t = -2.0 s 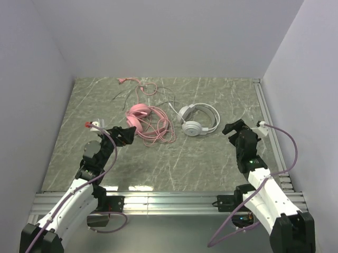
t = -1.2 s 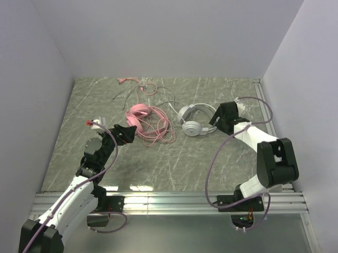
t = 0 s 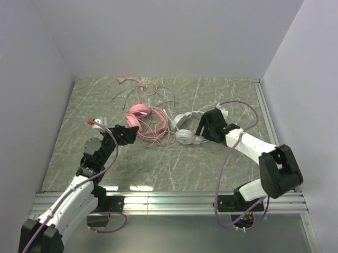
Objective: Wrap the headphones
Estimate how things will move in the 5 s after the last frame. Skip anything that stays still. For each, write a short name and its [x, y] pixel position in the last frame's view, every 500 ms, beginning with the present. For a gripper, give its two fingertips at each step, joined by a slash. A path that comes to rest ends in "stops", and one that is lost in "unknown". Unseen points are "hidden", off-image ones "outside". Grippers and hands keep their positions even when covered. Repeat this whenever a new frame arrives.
white headphones: [192, 128] [192, 128] [192, 128] [192, 128] [192, 128] [192, 128] [192, 128] [194, 127] [195, 131] [194, 137] [193, 137]
left gripper: [139, 127]/[124, 126] [138, 124]/[116, 122] [160, 120]/[141, 108] [161, 119]/[143, 105] [168, 117]/[150, 103] [199, 116]/[190, 104] [206, 117]/[198, 105] [205, 116]/[198, 105] [197, 130]/[194, 119] [191, 135]/[190, 123] [188, 136]/[187, 124]
right gripper: [196, 134]/[206, 139] [202, 128]/[211, 132] [207, 125]/[215, 131] [208, 124]/[217, 130] [209, 123]/[218, 129] [211, 123]/[220, 129] [215, 125]/[223, 130] [214, 127]/[222, 132] [213, 128]/[221, 132] [215, 128]/[221, 132] [214, 135]/[220, 138]

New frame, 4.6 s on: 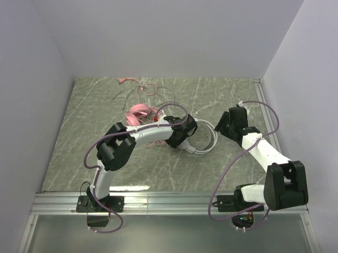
white headphones: [194, 137] [193, 137] [191, 135] [190, 134] [190, 132] [193, 126] [205, 108] [217, 89] [218, 93] [219, 96] [220, 98]
pink headphones: [148, 122] [148, 122] [148, 122] [148, 122] [148, 122] [148, 122] [148, 122] [146, 122] [133, 122] [121, 122] [110, 125]
left gripper: [191, 135]/[190, 123] [188, 137]/[186, 124] [184, 137]/[182, 124] [183, 134]/[180, 122] [178, 125]/[165, 110] [156, 121]/[135, 109] [148, 125]/[131, 111] [147, 129]/[138, 111] [133, 127]/[126, 111] [118, 125]/[115, 112] [107, 127]/[106, 115]
right gripper: [215, 130]/[221, 133] [213, 137]/[219, 140] [210, 140]/[215, 142] [209, 140]/[213, 142] [209, 138]/[212, 139] [213, 132]/[216, 134] [225, 120]/[228, 122] [237, 107]/[240, 110] [237, 110]/[240, 112] [238, 113]/[240, 115] [238, 115]/[241, 117]

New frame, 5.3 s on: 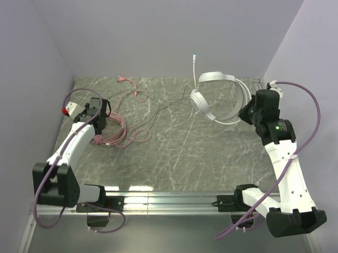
white headphones: [221, 97] [216, 101] [212, 105] [211, 106] [211, 106] [210, 106] [208, 102] [210, 87] [219, 68] [229, 68] [229, 71]
left gripper: [102, 131]/[101, 120] [126, 106]/[107, 93] [148, 111]/[130, 103] [161, 114]/[148, 109] [169, 114]/[156, 107] [179, 106]/[169, 97] [189, 91]/[182, 84] [197, 92]/[193, 86] [203, 113]/[198, 108] [198, 127]/[195, 124] [194, 129]/[191, 127]
right gripper: [239, 115]/[241, 118] [236, 116]/[238, 119] [233, 118]/[235, 121] [232, 120]/[234, 122] [231, 120]/[234, 123] [230, 120]/[232, 123] [228, 116]/[230, 119] [229, 105]/[231, 108] [233, 92]/[235, 95] [240, 95]/[242, 98] [241, 98]/[243, 101]

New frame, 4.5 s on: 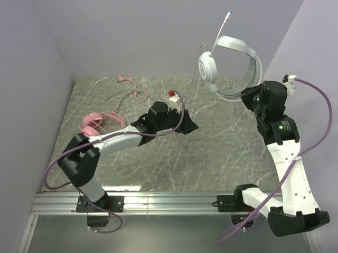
white headphones: [229, 67] [229, 71] [230, 75] [230, 79] [228, 82] [228, 81] [228, 77] [228, 75] [229, 75] [227, 81] [224, 89]
left gripper: [198, 128]/[194, 125] [194, 129]/[191, 127] [190, 131]/[187, 129] [186, 133]/[184, 131] [190, 118]/[188, 116] [192, 114]/[190, 112] [200, 112]/[198, 109] [209, 118]/[207, 116] [206, 139]/[203, 137] [195, 135]/[193, 134] [174, 130]/[172, 129]
right gripper: [241, 95]/[243, 98] [241, 98]/[243, 101] [240, 102]/[243, 105] [240, 105]/[242, 108] [238, 107]/[240, 110] [237, 106]/[239, 109] [236, 104]/[238, 107] [234, 101]/[236, 104] [234, 99]/[236, 102] [232, 103]/[234, 106] [230, 109]/[232, 112]

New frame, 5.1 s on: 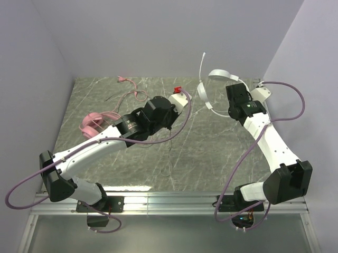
white headphones: [223, 92] [218, 98] [213, 103] [209, 108] [203, 114] [198, 120] [195, 122] [191, 123] [185, 128] [181, 130] [181, 129]
left gripper: [171, 129]/[170, 128] [173, 122]/[172, 120] [176, 114]/[174, 112] [178, 107]/[177, 104] [169, 95]/[167, 92] [161, 87]/[159, 84] [161, 92]/[160, 89] [174, 99]/[173, 96] [177, 93]/[176, 90] [178, 94]/[176, 91] [184, 102]/[182, 100]
right gripper: [229, 111]/[231, 113] [227, 114]/[230, 116] [226, 117]/[228, 119] [224, 120]/[227, 122] [221, 123]/[224, 125] [218, 127]/[221, 129] [216, 127]/[219, 129] [213, 126]/[216, 128] [209, 127]/[212, 129] [206, 126]/[209, 129] [207, 124]/[209, 127]

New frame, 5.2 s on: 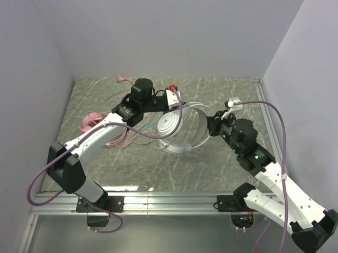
white headphones: [181, 129] [182, 127] [183, 125] [184, 122] [184, 120] [185, 119] [184, 116] [181, 112] [178, 108] [179, 102] [181, 88]
left gripper: [187, 104]/[185, 102] [184, 105]/[183, 103] [179, 106]/[177, 101] [172, 105]/[167, 94] [164, 104]/[157, 88] [161, 100]/[149, 89] [169, 102]/[157, 93] [182, 108]/[175, 98] [196, 115]/[193, 103] [192, 123]/[190, 119] [190, 127]/[187, 125]
right gripper: [207, 124]/[209, 127] [208, 123]/[211, 126] [209, 121]/[211, 124] [209, 120]/[212, 123] [210, 119]/[212, 122] [211, 118]/[213, 122] [209, 116]/[212, 120] [206, 114]/[209, 117] [204, 111]/[206, 115] [205, 106]/[207, 109] [208, 94]/[210, 98]

